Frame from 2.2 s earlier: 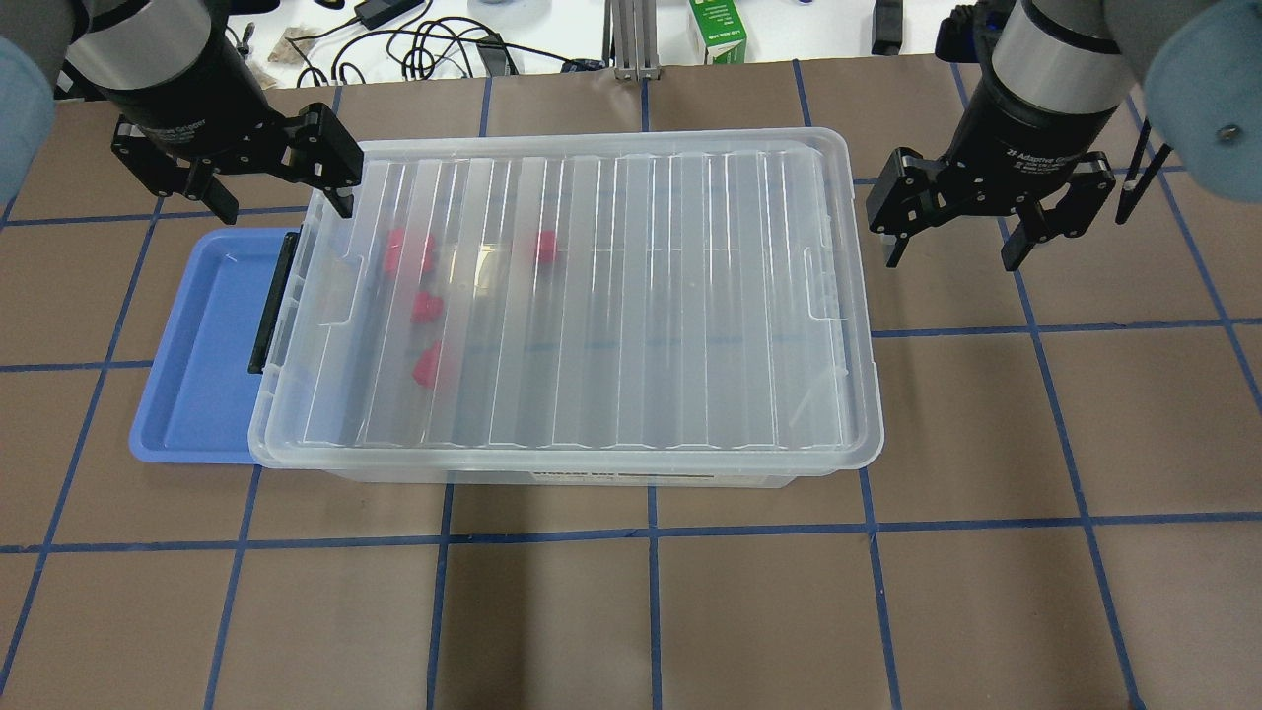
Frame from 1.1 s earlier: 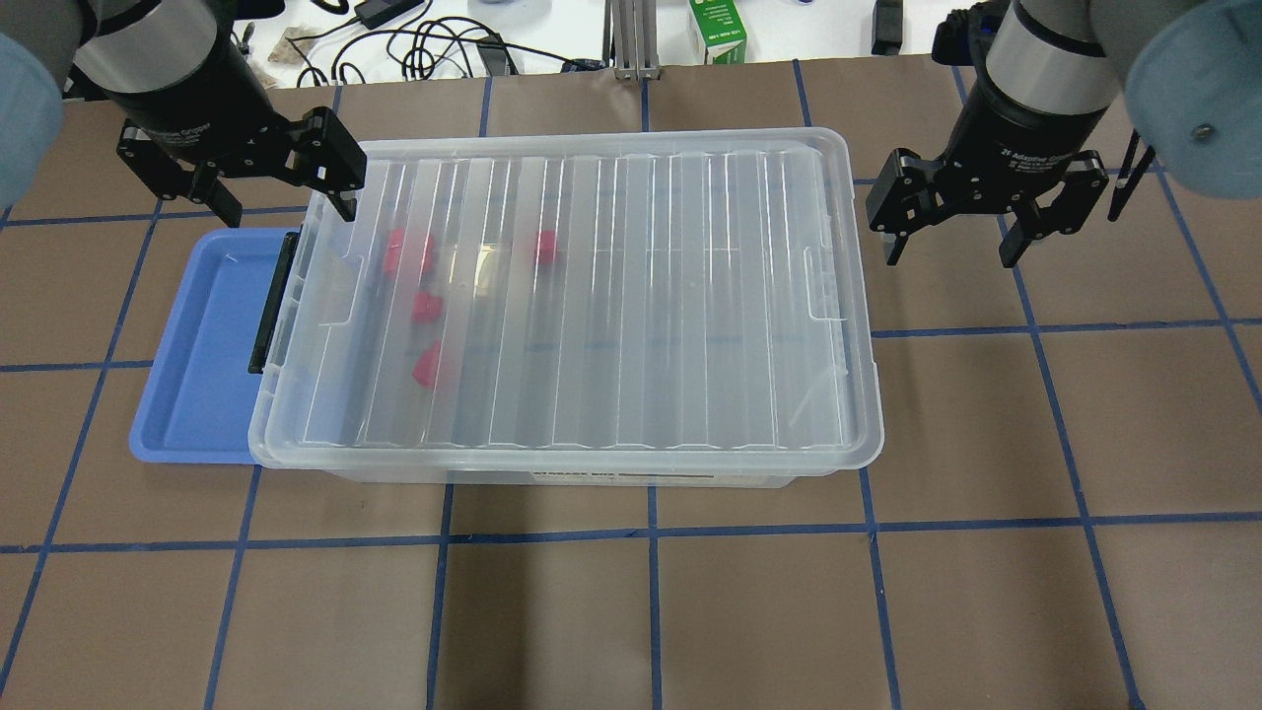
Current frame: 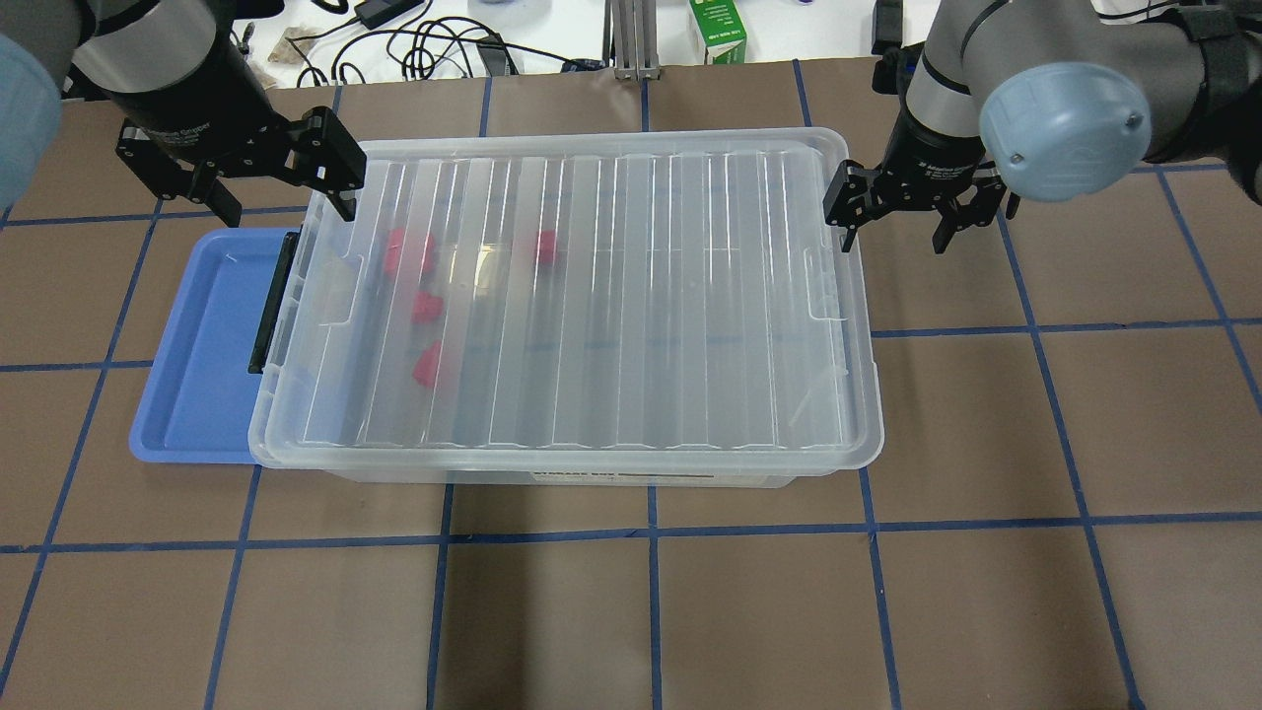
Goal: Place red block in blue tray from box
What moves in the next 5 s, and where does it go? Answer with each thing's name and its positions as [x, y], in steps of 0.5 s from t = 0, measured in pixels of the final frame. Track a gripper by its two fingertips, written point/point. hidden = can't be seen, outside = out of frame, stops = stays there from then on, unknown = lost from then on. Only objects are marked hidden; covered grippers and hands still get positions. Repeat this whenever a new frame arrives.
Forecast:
clear plastic box lid: [574, 302] [574, 302] [575, 302] [602, 300] [653, 295] [699, 293] [732, 293] [752, 294] stops
robot's left gripper: [243, 218]/[348, 212] [243, 218]/[348, 212] [243, 218]/[348, 212] [243, 218]/[348, 212] [243, 218]/[348, 212] [243, 218]/[348, 212] [244, 219]/[350, 212] [246, 219]/[351, 213] [247, 219]/[351, 213] [248, 221]/[353, 215] [271, 243]/[370, 239]
robot's right gripper: [849, 247]/[934, 247] [843, 252]/[926, 252] [843, 254]/[925, 253] [860, 252]/[942, 248] [907, 245]/[988, 240] [949, 241]/[1029, 234] [985, 243]/[1066, 233] [1006, 244]/[1087, 232] [1012, 244]/[1093, 233] [1024, 233]/[1112, 221] [1057, 236]/[1160, 224]

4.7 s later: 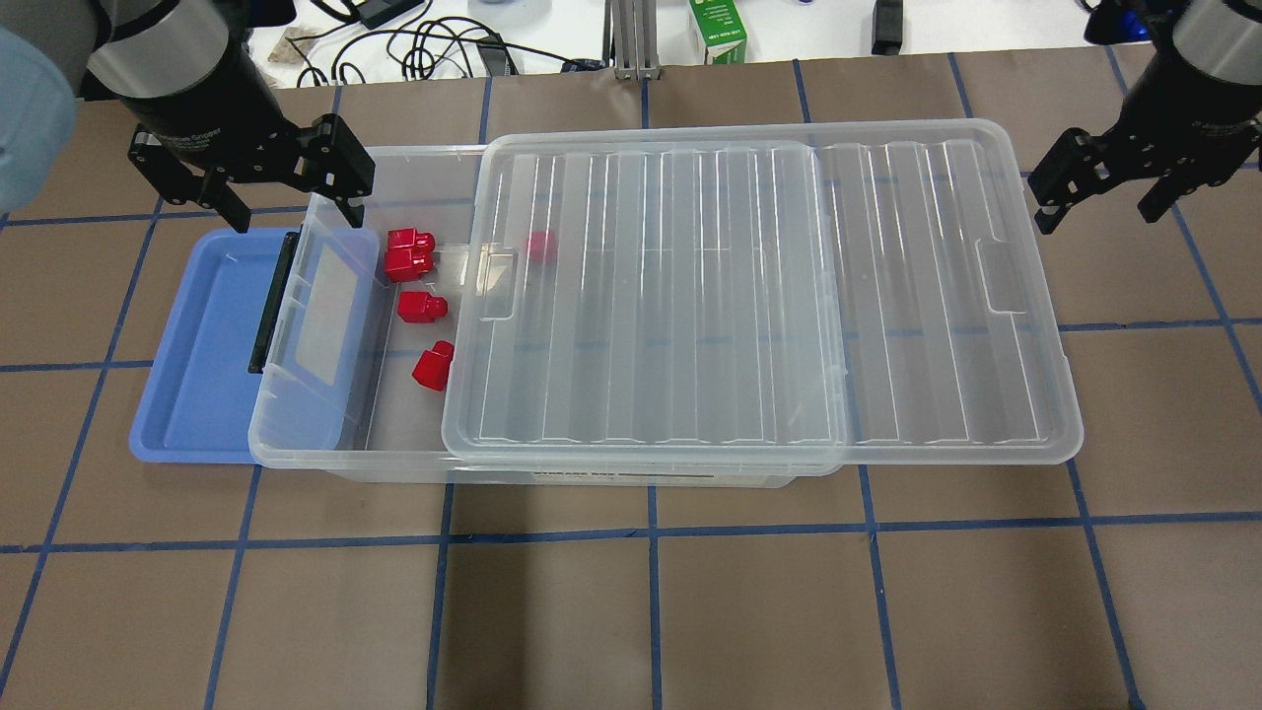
red block: [432, 365] [432, 365] [432, 365] [432, 365] [432, 365] [432, 365] [432, 365] [432, 365] [432, 365] [431, 364] [412, 324]
robot's left gripper: [251, 224]/[356, 219] [297, 266]/[388, 267] [345, 308]/[424, 311] [365, 324]/[438, 329] [370, 340]/[441, 344] [377, 355]/[447, 357] [383, 361]/[452, 363] [388, 369]/[455, 371] [398, 378]/[463, 379] [419, 373]/[447, 373] [403, 335]/[428, 336]
robot's right gripper: [1042, 227]/[1138, 215] [1063, 243]/[1168, 230] [1067, 248]/[1171, 235] [1063, 254]/[1166, 241] [1062, 256]/[1166, 243] [1064, 257]/[1167, 244] stops

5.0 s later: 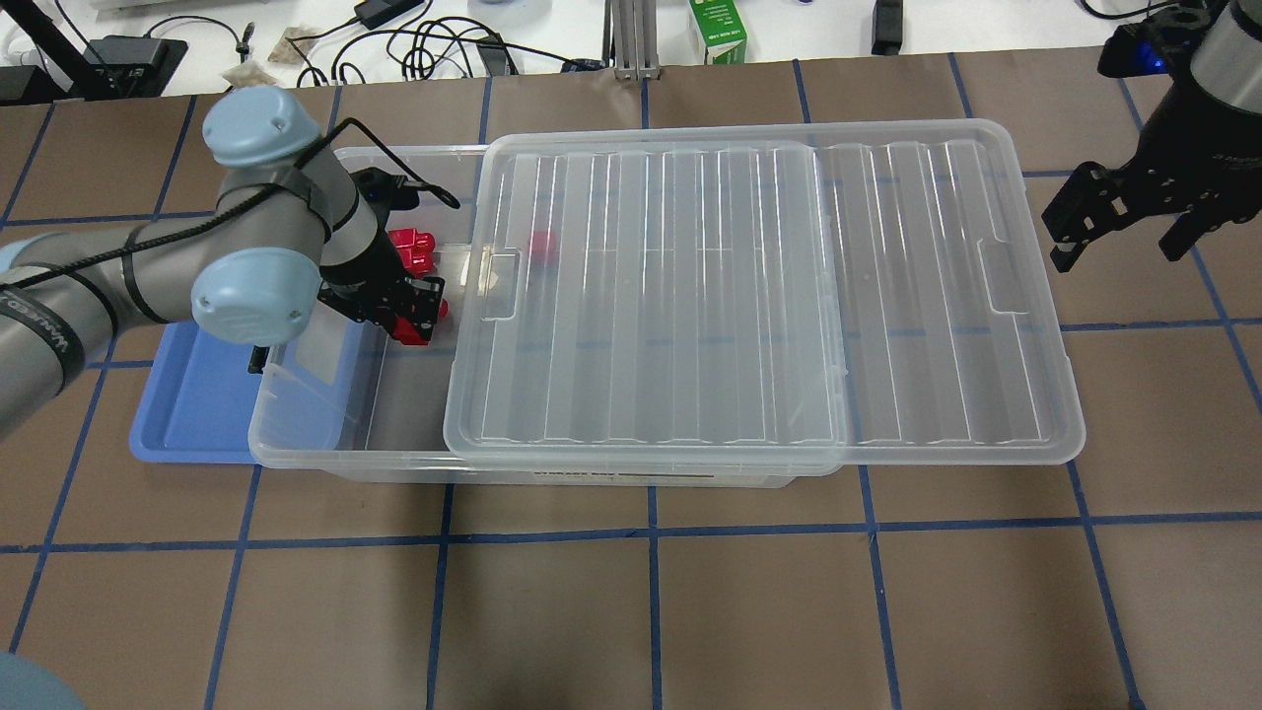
red block: [412, 323] [343, 256] [234, 254] [182, 290] [222, 323] [246, 337] stops
robot's left gripper: [402, 334]/[428, 335] [339, 264]/[368, 264] [200, 259]/[227, 260] [170, 302]/[194, 304] [220, 340]/[242, 342] [213, 338]/[252, 340] [141, 293]/[209, 295] [191, 218]/[278, 219] [260, 213]/[360, 219] [284, 220]/[386, 226] [268, 220]/[370, 224]
robot's right gripper: [1059, 264]/[1161, 252] [1056, 271]/[1158, 259] [1056, 272]/[1158, 261] [1056, 271]/[1158, 260] [1056, 271]/[1157, 260] [1056, 272]/[1158, 260] [1056, 271]/[1158, 260] [1063, 268]/[1165, 256] [1084, 261]/[1181, 254] [1084, 268]/[1176, 264] [1071, 279]/[1160, 276]

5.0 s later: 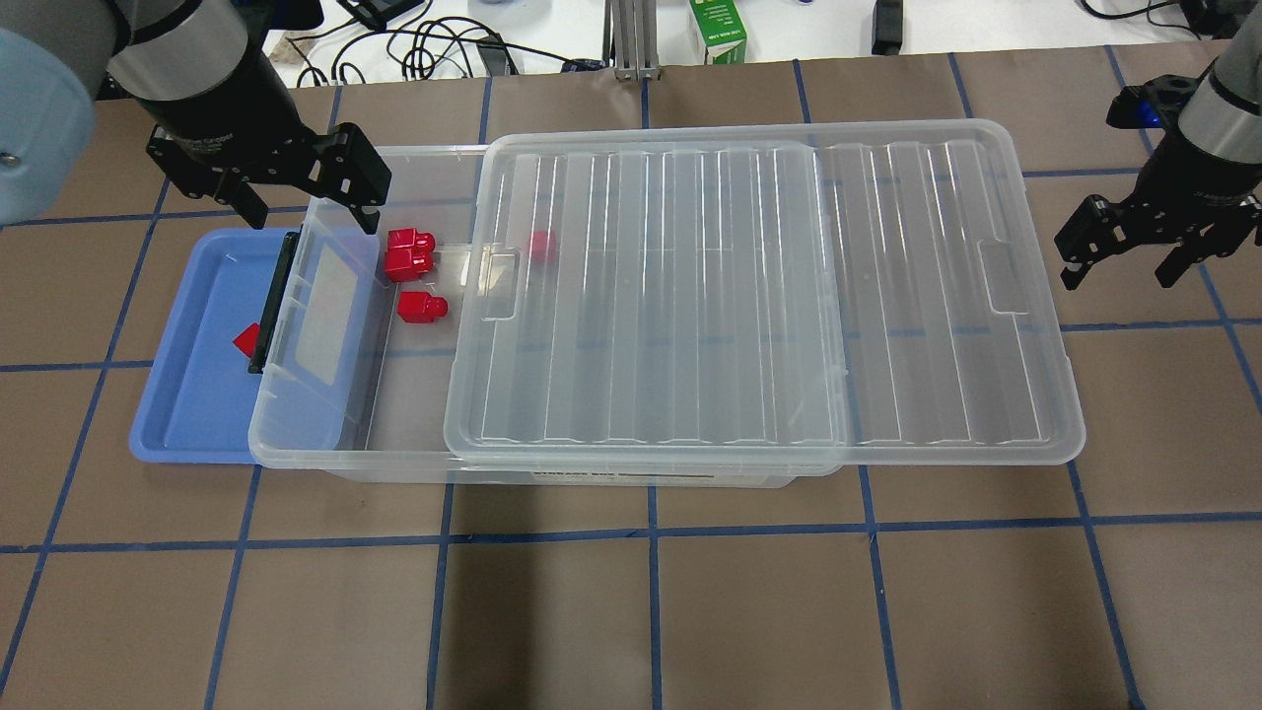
clear plastic box lid: [759, 294] [759, 294] [744, 294] [718, 294] [674, 295] [626, 297] [592, 299] [580, 300] stops
robot's left gripper: [267, 220]/[370, 224] [256, 218]/[359, 222] [239, 218]/[341, 220] stops
robot's right gripper: [1071, 280]/[1160, 276] [1061, 282]/[1148, 279] [1043, 276]/[1130, 272] [1011, 272]/[1097, 271] [961, 272]/[1047, 273] [914, 274]/[999, 275] [874, 279]/[959, 281] [871, 272]/[957, 274] [899, 243]/[997, 245] [906, 240]/[1013, 245] [893, 248]/[1000, 251]

